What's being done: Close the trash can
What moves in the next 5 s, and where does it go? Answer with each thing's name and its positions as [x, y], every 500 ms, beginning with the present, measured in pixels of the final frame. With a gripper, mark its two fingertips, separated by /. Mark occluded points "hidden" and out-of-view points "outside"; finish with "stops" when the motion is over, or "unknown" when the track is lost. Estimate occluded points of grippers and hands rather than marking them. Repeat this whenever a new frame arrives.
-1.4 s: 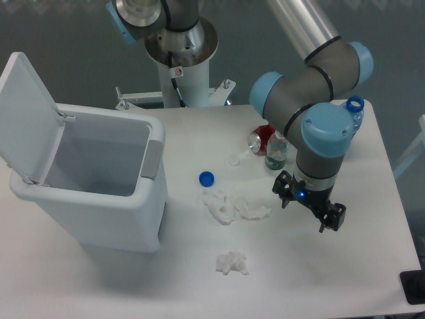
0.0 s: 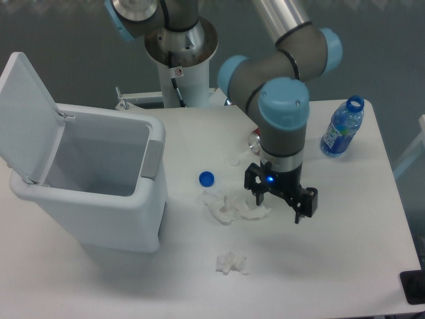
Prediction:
white trash can lid: [27, 119] [27, 119] [27, 119] [27, 119] [27, 119] [27, 119] [27, 119] [28, 119] [31, 120] [37, 123] [53, 128]
gripper: [298, 216]/[262, 200] [250, 206]/[250, 206] [167, 176]/[167, 176] [73, 128]/[73, 128] outside outside outside outside [9, 77]/[9, 77] [25, 88]/[25, 88] [52, 96]/[52, 96]

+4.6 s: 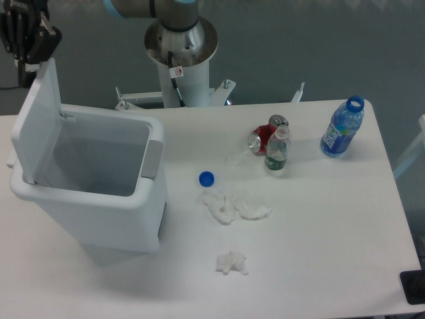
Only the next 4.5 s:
white trash can lid: [37, 123] [55, 129] [70, 140] [80, 147] [83, 151] [84, 153] [84, 154] [86, 153] [89, 152] [91, 152]
gripper: [27, 89]/[27, 89] [56, 98]/[56, 98] [93, 132]/[93, 132] [110, 141]/[110, 141] [121, 152]/[121, 152] [129, 163]/[129, 163] [130, 163]/[130, 163] [132, 167]/[132, 167] [165, 166]/[127, 153] [259, 175]/[211, 166]

